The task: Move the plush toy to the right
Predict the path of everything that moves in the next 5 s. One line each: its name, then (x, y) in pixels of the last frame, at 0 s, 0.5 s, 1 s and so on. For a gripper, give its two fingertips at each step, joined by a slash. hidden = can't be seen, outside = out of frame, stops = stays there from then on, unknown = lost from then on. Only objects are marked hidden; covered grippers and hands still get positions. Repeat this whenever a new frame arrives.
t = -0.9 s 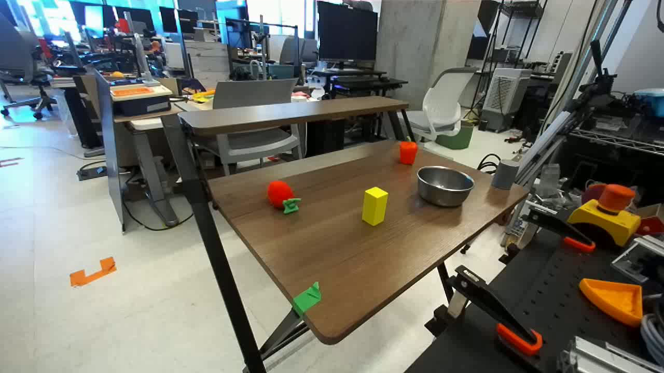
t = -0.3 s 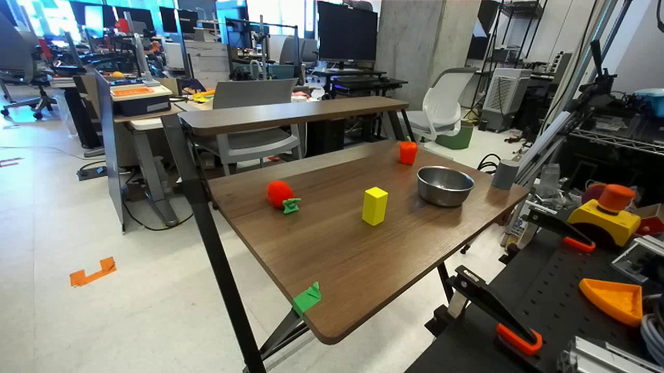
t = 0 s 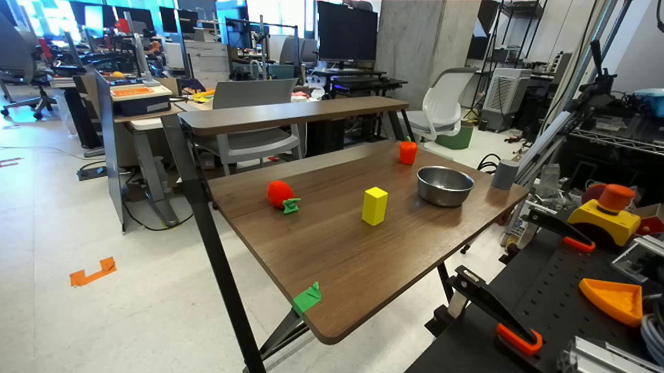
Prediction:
red plush toy with green stem: (282, 196) (282, 196) (282, 196) (282, 196) (282, 196) (282, 196) (277, 189) (265, 172) (295, 160) (335, 148) (352, 167)
black robot gripper: outside outside (240, 64)/(310, 59) (225, 144)/(283, 137) (239, 181)/(291, 168) (254, 200)/(298, 185) (260, 199)/(292, 187) (254, 172)/(271, 167) (286, 158)/(299, 154) (328, 146)/(339, 143) (344, 166)/(356, 162)

